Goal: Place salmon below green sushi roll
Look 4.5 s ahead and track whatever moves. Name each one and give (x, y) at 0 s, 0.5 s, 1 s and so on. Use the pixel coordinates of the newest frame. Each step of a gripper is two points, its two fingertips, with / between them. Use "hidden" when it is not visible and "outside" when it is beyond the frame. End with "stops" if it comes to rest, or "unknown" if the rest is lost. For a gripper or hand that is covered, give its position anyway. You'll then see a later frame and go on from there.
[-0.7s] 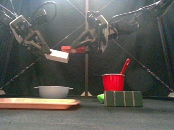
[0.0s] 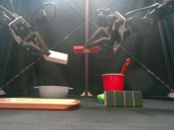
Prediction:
salmon-red flat block: (86, 50) (105, 65) (123, 81) (125, 91) (130, 102) (132, 106) stops
robot's right gripper: (93, 39)/(92, 48) (118, 47)/(113, 57) (127, 70)/(122, 78) (128, 79)/(124, 86) (130, 79)/(124, 87) (131, 79)/(124, 88) (136, 73)/(126, 84) (142, 85)/(129, 94) (139, 86)/(126, 95) (135, 85)/(123, 94)

